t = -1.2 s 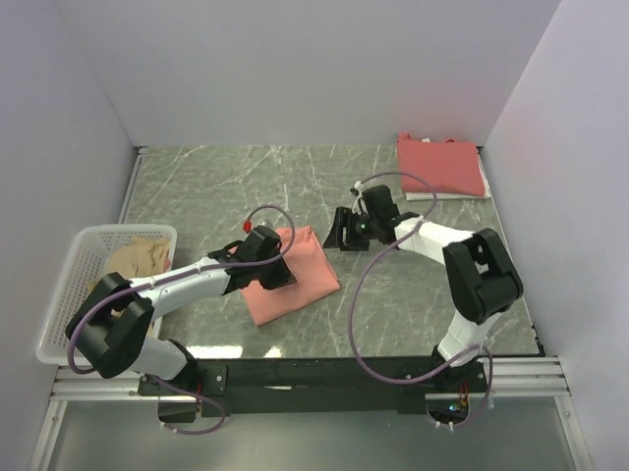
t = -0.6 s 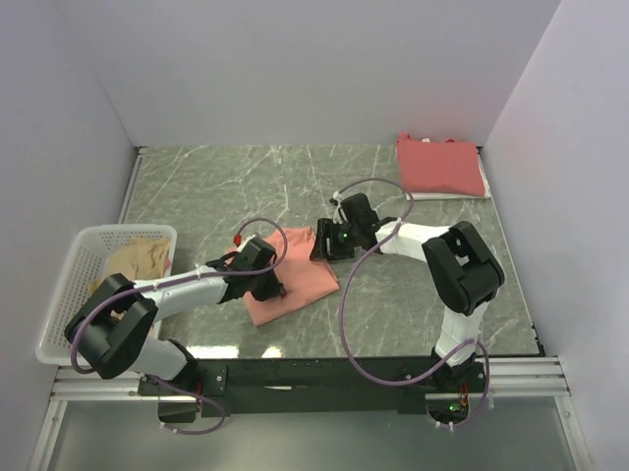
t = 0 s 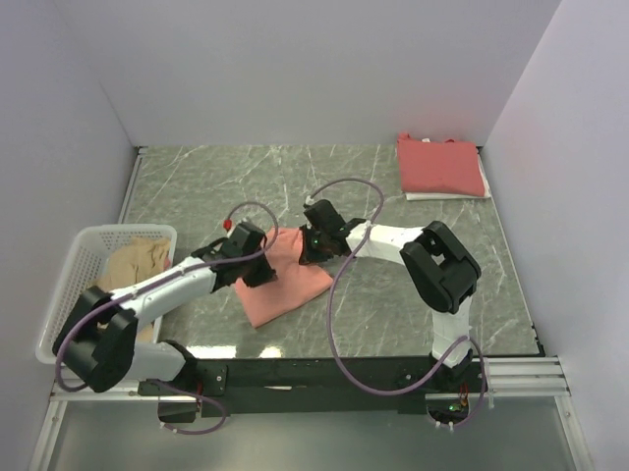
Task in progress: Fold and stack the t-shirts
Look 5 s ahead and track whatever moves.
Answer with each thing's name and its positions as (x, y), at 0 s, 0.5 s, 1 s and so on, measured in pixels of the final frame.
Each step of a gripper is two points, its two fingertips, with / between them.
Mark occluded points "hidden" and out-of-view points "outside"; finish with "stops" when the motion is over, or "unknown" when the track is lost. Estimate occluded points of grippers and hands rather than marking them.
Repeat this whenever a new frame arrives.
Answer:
folded salmon-pink t-shirt: (280, 275) (317, 237) (367, 185) (395, 159) (409, 146) (414, 139) (426, 136) (438, 146) (447, 164) stops
robot's left gripper: (275, 277)/(276, 277) (261, 241)/(262, 241) (256, 250)/(257, 250) (253, 251)/(254, 250) (255, 250)/(255, 250) (256, 250)/(257, 249) (257, 250)/(257, 250) (258, 252)/(258, 252) (259, 253)/(260, 253) (257, 249)/(258, 248) (251, 246)/(252, 246)
robot's right gripper: (303, 262)/(303, 262) (338, 227)/(338, 227) (383, 168)/(383, 168) (408, 134)/(408, 134) (417, 124)/(417, 124) (422, 114)/(422, 114) (429, 110)/(429, 110) (445, 129)/(467, 125) (432, 128)/(459, 129) (377, 156)/(406, 162) (359, 225)/(384, 231)

